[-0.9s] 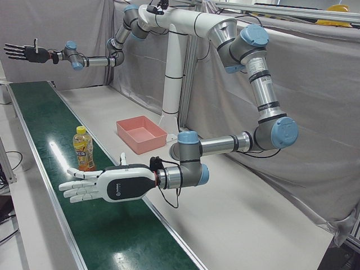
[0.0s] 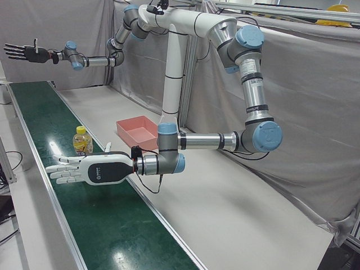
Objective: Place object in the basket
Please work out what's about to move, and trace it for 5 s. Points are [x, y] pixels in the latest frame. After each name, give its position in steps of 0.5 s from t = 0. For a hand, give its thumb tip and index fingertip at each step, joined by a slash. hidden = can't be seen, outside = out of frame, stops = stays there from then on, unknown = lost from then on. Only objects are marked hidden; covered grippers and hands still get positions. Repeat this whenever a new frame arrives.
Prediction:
orange drink bottle with yellow cap: [84, 152] [84, 152] [84, 152] [86, 144] [90, 134] [110, 126] [130, 118] [143, 115] [146, 119] [143, 125] [141, 128]
right robot hand: [110, 143]/[53, 156] [106, 140]/[52, 150] [102, 137]/[51, 144] [99, 129]/[63, 133] [98, 120]/[80, 122] [116, 115]/[101, 116] [135, 109]/[122, 110] [147, 107]/[136, 108] [150, 109]/[137, 111] [148, 108]/[129, 110] [146, 107]/[124, 109]

